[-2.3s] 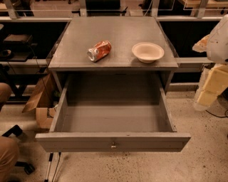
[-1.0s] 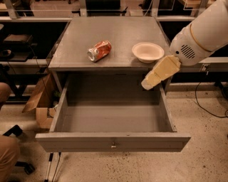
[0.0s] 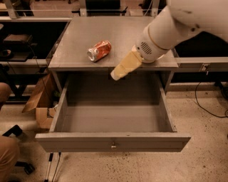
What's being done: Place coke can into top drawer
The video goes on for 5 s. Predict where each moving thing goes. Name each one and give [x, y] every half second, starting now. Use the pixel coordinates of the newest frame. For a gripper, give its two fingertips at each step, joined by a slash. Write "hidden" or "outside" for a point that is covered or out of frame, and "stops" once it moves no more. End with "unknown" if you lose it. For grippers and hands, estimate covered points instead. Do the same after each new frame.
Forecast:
robot gripper with yellow fingers: [114, 76]/[138, 48] [105, 68]/[129, 43] [96, 58]/[119, 38] [90, 52]/[113, 34] [87, 55]/[109, 37] [82, 60]/[104, 41] [80, 59]/[102, 41] [78, 56]/[100, 39] [78, 55]/[99, 39] [82, 55]/[100, 41] [85, 54]/[102, 41]

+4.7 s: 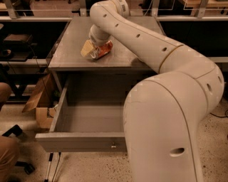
red coke can: [101, 49] [103, 48] [106, 47] [107, 44] [110, 42] [119, 46] [127, 54] [132, 63] [135, 67] [139, 69] [146, 75]
robot gripper with yellow fingers: [83, 54]/[101, 41] [87, 53]/[103, 41] [92, 51]/[106, 39] [92, 48]/[108, 36] [95, 46]/[112, 34] [105, 50]/[121, 36] [114, 58]/[130, 43] [122, 69]/[130, 49] [127, 73]/[132, 52] [130, 75]/[134, 53] [137, 82]/[139, 58]

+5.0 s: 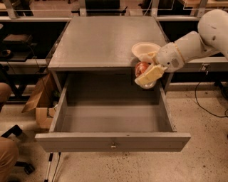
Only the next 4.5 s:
red coke can: [146, 75] [146, 87] [141, 96] [138, 100] [139, 99] [132, 105] [123, 111] [117, 114] [113, 115] [108, 115]
robot gripper with yellow fingers: [137, 82]/[139, 58] [136, 95]/[141, 69] [130, 104]/[138, 79] [126, 108]/[136, 84] [126, 107]/[137, 82] [119, 112]/[131, 87] [111, 120]/[123, 95] [105, 122]/[118, 97] [100, 123]/[114, 98] [96, 123]/[109, 99]

